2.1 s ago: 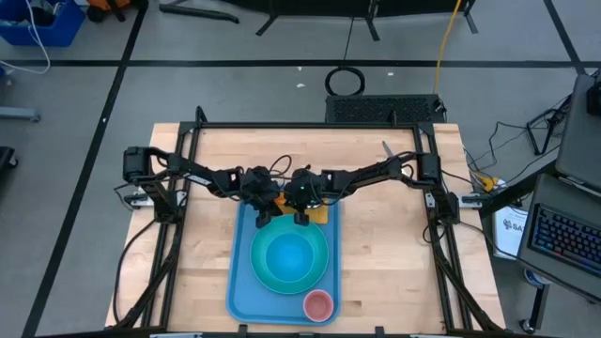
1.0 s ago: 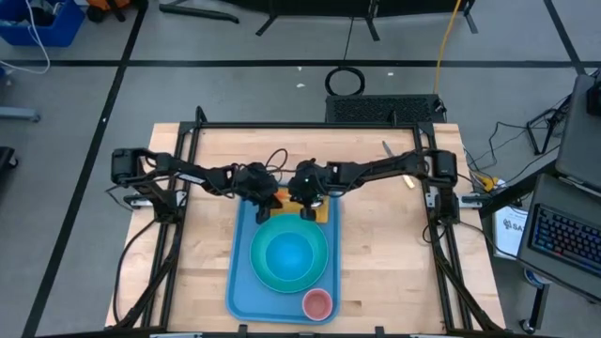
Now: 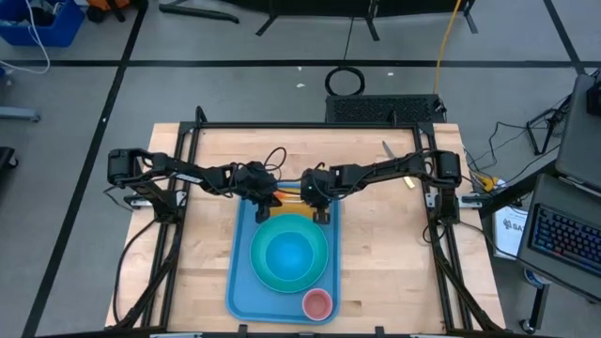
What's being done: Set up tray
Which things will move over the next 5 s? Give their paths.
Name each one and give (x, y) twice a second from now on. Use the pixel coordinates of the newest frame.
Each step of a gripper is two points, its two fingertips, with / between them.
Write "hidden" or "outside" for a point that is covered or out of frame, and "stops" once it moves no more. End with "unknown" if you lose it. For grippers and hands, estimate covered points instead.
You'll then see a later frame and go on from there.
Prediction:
robot's right gripper: (311, 203)/(311, 203) (310, 207)/(310, 207) (308, 204)/(308, 204) (311, 204)/(311, 204) (309, 208)/(309, 208) (308, 188)/(308, 188) (344, 161)/(345, 160) (376, 165)/(388, 160) (393, 174)/(408, 169) (392, 180)/(404, 176) (391, 180)/(394, 179)

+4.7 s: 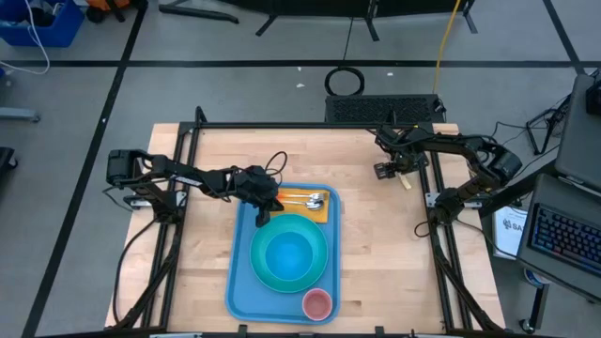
knife with cream handle: (396, 164) (390, 165) (369, 157) (349, 151) (335, 152) (330, 158) (325, 164) (322, 164) (317, 170) (316, 176) (316, 181)
robot's left gripper: (284, 208)/(284, 209) (285, 207)/(285, 209) (286, 207)/(286, 208) (287, 206)/(287, 207) (292, 202)/(293, 204) (298, 198)/(298, 199) (300, 207)/(300, 209) (301, 212)/(301, 213) (300, 227)/(299, 229) (301, 229)/(301, 230) (302, 201)/(302, 203)
robot's right gripper: (392, 180)/(402, 177) (391, 179)/(393, 178) (378, 170)/(380, 169) (353, 164)/(354, 163) (335, 162)/(337, 161) (334, 172)/(335, 170) (327, 176)/(329, 175) (325, 175)/(327, 173) (320, 180)/(320, 178) (319, 186)/(319, 183) (319, 192)/(319, 190)

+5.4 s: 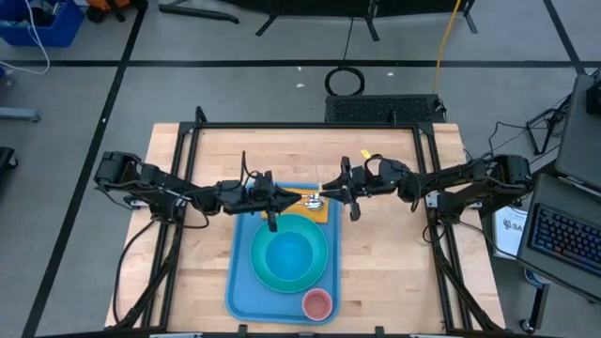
knife with cream handle: (318, 183) (322, 184) (322, 182) (320, 178) (319, 175) (318, 174) (317, 173) (316, 173) (317, 157) (305, 157) (299, 158)
robot's left gripper: (302, 195)/(302, 197) (300, 186)/(300, 188) (300, 187)/(300, 189) (299, 182)/(299, 184) (298, 181)/(299, 183) (299, 182)/(299, 184) (298, 181)/(299, 183) (297, 177)/(298, 180) (297, 170)/(302, 181) (295, 168)/(302, 179) (291, 166)/(299, 176)
robot's right gripper: (319, 192)/(319, 189) (322, 189)/(322, 186) (316, 196)/(316, 193) (317, 189)/(316, 186) (315, 181)/(314, 178) (315, 178)/(314, 176) (313, 180)/(313, 177) (312, 181)/(312, 178) (312, 165)/(312, 162) (299, 167)/(300, 164) (294, 165)/(294, 163)

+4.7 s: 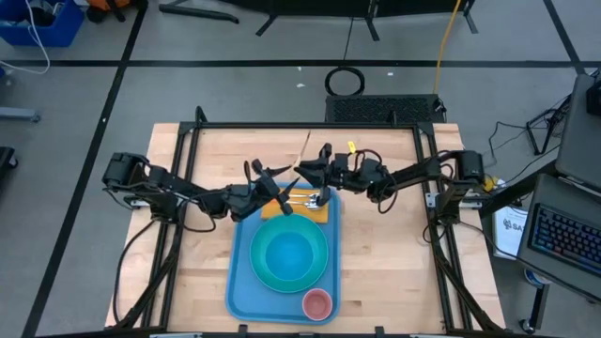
knife with cream handle: (300, 157) (299, 159) (299, 160) (292, 169) (289, 189) (287, 183) (285, 180) (285, 179) (285, 182) stops
robot's left gripper: (293, 166)/(300, 177) (290, 164)/(298, 174) (291, 165)/(298, 174) (293, 169)/(295, 172) (300, 178)/(301, 181) (295, 179)/(297, 182) (294, 191)/(295, 194) (293, 197)/(293, 200) (291, 204)/(290, 207) stops
robot's right gripper: (295, 166)/(296, 164) (294, 165)/(295, 162) (294, 166)/(295, 164) (293, 168)/(294, 166) (292, 168)/(292, 168) (296, 169)/(296, 169) (307, 170)/(308, 165) (311, 172)/(313, 159) (306, 165)/(306, 151) (293, 170)/(293, 154) (293, 171)/(293, 155)

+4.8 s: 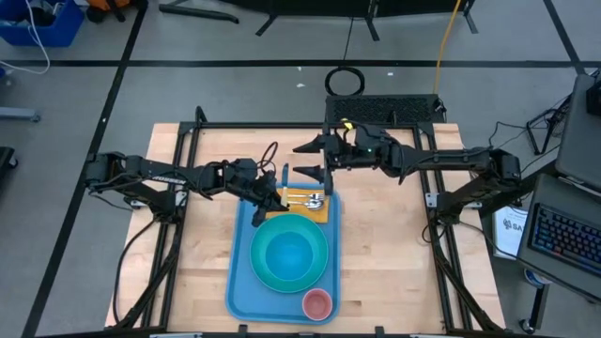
robot's right gripper: (293, 168)/(293, 151) (292, 171)/(293, 154) (293, 173)/(293, 156) (293, 182)/(292, 164) (288, 176)/(289, 157) (286, 178)/(286, 159) (286, 171)/(286, 154) (288, 167)/(287, 152) (287, 163)/(287, 156) (287, 164)/(287, 163) (287, 165)/(287, 165)

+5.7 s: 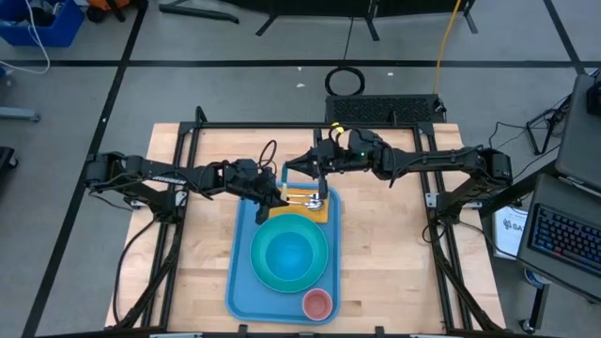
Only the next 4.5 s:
knife with cream handle: (284, 183) (284, 182) (284, 179) (285, 171) (284, 164) (282, 154) (285, 146) (287, 131) (289, 130) (292, 127)
robot's left gripper: (289, 200)/(289, 205) (289, 200)/(289, 205) (285, 194)/(286, 199) (280, 185)/(282, 190) (267, 171)/(271, 176) (256, 164)/(260, 168) (255, 160)/(259, 163) (257, 155)/(261, 159) (264, 155)/(270, 162) (266, 149)/(275, 161)
robot's right gripper: (286, 164)/(286, 164) (287, 161)/(287, 161) (287, 160)/(287, 160) (287, 154)/(287, 154) (289, 145)/(289, 145) (294, 133)/(294, 133) (297, 123)/(297, 123) (305, 107)/(305, 107) (306, 104)/(306, 104) (308, 97)/(308, 97)

